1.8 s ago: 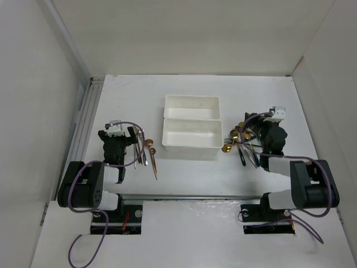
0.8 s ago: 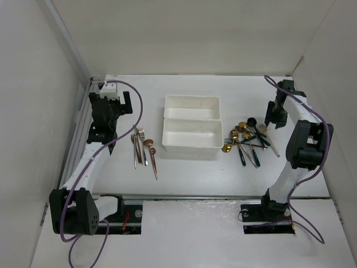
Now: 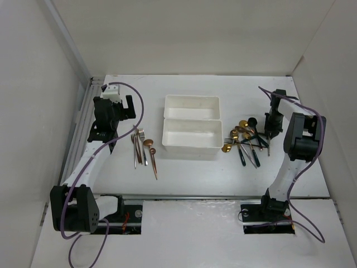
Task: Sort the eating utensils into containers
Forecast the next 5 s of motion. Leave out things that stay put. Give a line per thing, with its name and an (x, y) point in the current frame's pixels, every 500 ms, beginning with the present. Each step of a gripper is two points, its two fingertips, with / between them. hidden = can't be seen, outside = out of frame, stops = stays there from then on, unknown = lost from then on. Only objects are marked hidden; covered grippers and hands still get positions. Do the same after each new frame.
beige spoon: (269, 139) (264, 110) hidden hidden (194, 110) (194, 109) (194, 109) (194, 109) (194, 109) hidden hidden
black spoon: (256, 132) (257, 132) hidden hidden (257, 132) (258, 132) (259, 131) (258, 118) hidden hidden (194, 110)
left gripper: (96, 97)/(129, 95) (99, 98)/(131, 96) (102, 102)/(130, 99) (105, 107)/(129, 105) (108, 113)/(130, 110) (108, 113)/(131, 111) (108, 113)/(131, 111) (108, 113)/(131, 111) (110, 115)/(132, 113) (114, 128)/(136, 125) (118, 141)/(139, 139)
right gripper: (267, 138)/(272, 138) (260, 112)/(265, 112) (221, 105)/(226, 106) (190, 98)/(197, 105) (217, 100)/(229, 113) (259, 132)/(268, 135) (258, 132)/(263, 134) (256, 122)/(261, 123) (208, 102)/(213, 104) (186, 102)/(191, 105) (190, 105)/(199, 107)

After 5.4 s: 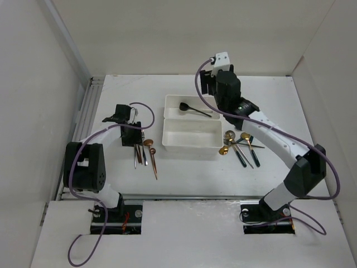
gold spoon with green handle: (254, 130) hidden hidden hidden (254, 130) (254, 130) (254, 130) (254, 130) (255, 129) (254, 124) (246, 89)
slim silver fork: (135, 148) (134, 147) (134, 145) (139, 129) (154, 108) (170, 119) (187, 131) (194, 136) stops
left gripper: (124, 145)/(140, 143) (131, 146)/(137, 145) (130, 144)/(136, 144) (135, 128)/(140, 128) (145, 105)/(151, 105) (146, 104)/(156, 105) (148, 104)/(162, 105) (126, 121)/(143, 120) (119, 131)/(138, 128) (117, 132)/(136, 129) (117, 133)/(136, 130)
right gripper: (204, 93)/(225, 93) (209, 102)/(230, 103) (212, 101)/(232, 102) (216, 99)/(237, 101) (225, 96)/(248, 97) (234, 94)/(256, 98) (243, 93)/(263, 98) (254, 108)/(270, 115) (254, 123)/(264, 127) (252, 128)/(257, 129) (226, 105)/(231, 107)

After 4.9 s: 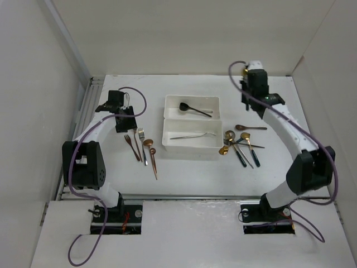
slim copper fork: (137, 142) (137, 142) (137, 142) (137, 142) (136, 141) (135, 107) (177, 122) (189, 145) stops
dark wooden fork: (132, 147) (132, 147) (132, 147) (107, 151) (103, 151) (103, 151) (103, 151) (103, 151) (103, 151) (103, 151) (107, 143)
left gripper: (117, 132)/(136, 129) (116, 135)/(135, 131) (117, 137)/(137, 133) (124, 142)/(138, 140) (132, 138)/(137, 138) (132, 104)/(138, 104) (175, 125)/(178, 122) (166, 130)/(185, 122) (89, 120)/(108, 117) (95, 150)/(106, 147) (101, 143)/(109, 141)
right gripper: (244, 102)/(249, 103) (185, 113)/(190, 115) (180, 113)/(194, 119) (192, 94)/(206, 107) (205, 89)/(216, 106) (212, 83)/(224, 101) (223, 98)/(244, 97) (227, 102)/(250, 98) (216, 100)/(238, 99) (200, 99)/(223, 99) (202, 94)/(226, 95)

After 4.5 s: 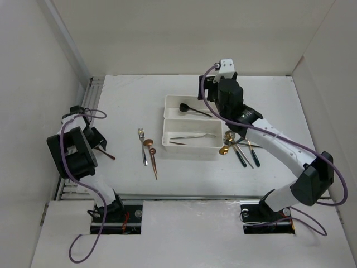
dark wooden fork: (103, 151) (107, 143) (111, 135) (137, 115) (189, 121) (196, 140) stops
wide silver fork: (143, 146) (143, 146) (143, 146) (143, 146) (143, 146) (143, 146) (143, 146) (143, 146) (143, 146) (142, 146) (132, 138)
left gripper: (94, 151)/(106, 147) (100, 143)/(109, 141) (106, 136)/(113, 135) (132, 117)/(137, 116) (180, 125)/(187, 120) (174, 131)/(193, 122) (121, 127)/(143, 127) (126, 138)/(148, 139) (127, 145)/(147, 148) (138, 148)/(145, 148) (128, 140)/(133, 139)
right gripper: (200, 99)/(223, 99) (202, 95)/(226, 95) (203, 90)/(229, 92) (214, 88)/(240, 92) (229, 91)/(255, 95) (234, 91)/(260, 96) (230, 90)/(256, 96) (227, 94)/(253, 99) (230, 95)/(256, 102) stops

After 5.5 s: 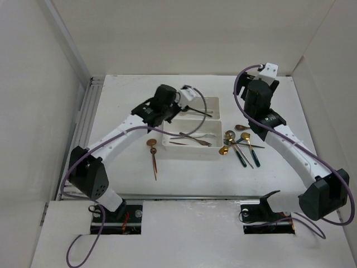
dark wooden spoon: (250, 128) (250, 128) (250, 128) (250, 128) (250, 128) (252, 113) (195, 82) (192, 110) (194, 118) stops
wide silver fork: hidden (186, 132) (196, 143) stops
left gripper: (168, 121)/(172, 118) (182, 136)/(187, 133) (181, 124)/(199, 112) (147, 103)/(161, 107) (139, 103)/(155, 106) (136, 108)/(152, 112) (130, 133)/(153, 134) (140, 156)/(162, 157) (146, 161)/(154, 160) (145, 157)/(152, 156) (145, 154)/(151, 154)
right gripper: (235, 94)/(260, 99) (253, 98)/(273, 106) (257, 110)/(270, 109) (251, 112)/(264, 126) (257, 125)/(261, 129) (260, 116)/(263, 121) (205, 88)/(207, 93) (201, 109)/(203, 114) (193, 106)/(209, 114) (198, 104)/(215, 113) (200, 104)/(217, 114)

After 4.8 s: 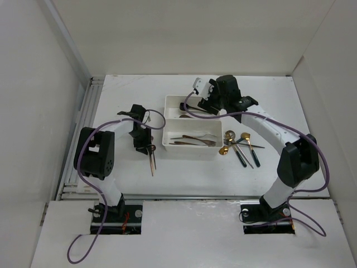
long copper spoon: (150, 153) (148, 153) hidden (194, 94) hidden hidden (195, 119) stops
small copper spoon: (153, 155) (153, 155) (153, 155) (153, 155) (153, 155) (153, 155) (153, 155) (153, 155) (150, 156) (142, 144) hidden
left gripper: (146, 154)/(152, 154) (148, 146)/(152, 146) (161, 108)/(165, 107) (192, 102)/(196, 99) (198, 110)/(202, 107) (191, 120)/(210, 111) (131, 111)/(152, 109) (139, 158)/(159, 157) (147, 159)/(152, 159) (139, 146)/(144, 146) (175, 116)/(179, 114)
right gripper: (199, 104)/(216, 114) (204, 100)/(220, 111) (222, 82)/(233, 98) (248, 75)/(252, 94) (248, 79)/(251, 99) (245, 81)/(249, 101) (232, 84)/(236, 103) (239, 87)/(240, 107) (250, 88)/(249, 108) (252, 87)/(250, 107) (252, 85)/(250, 105)

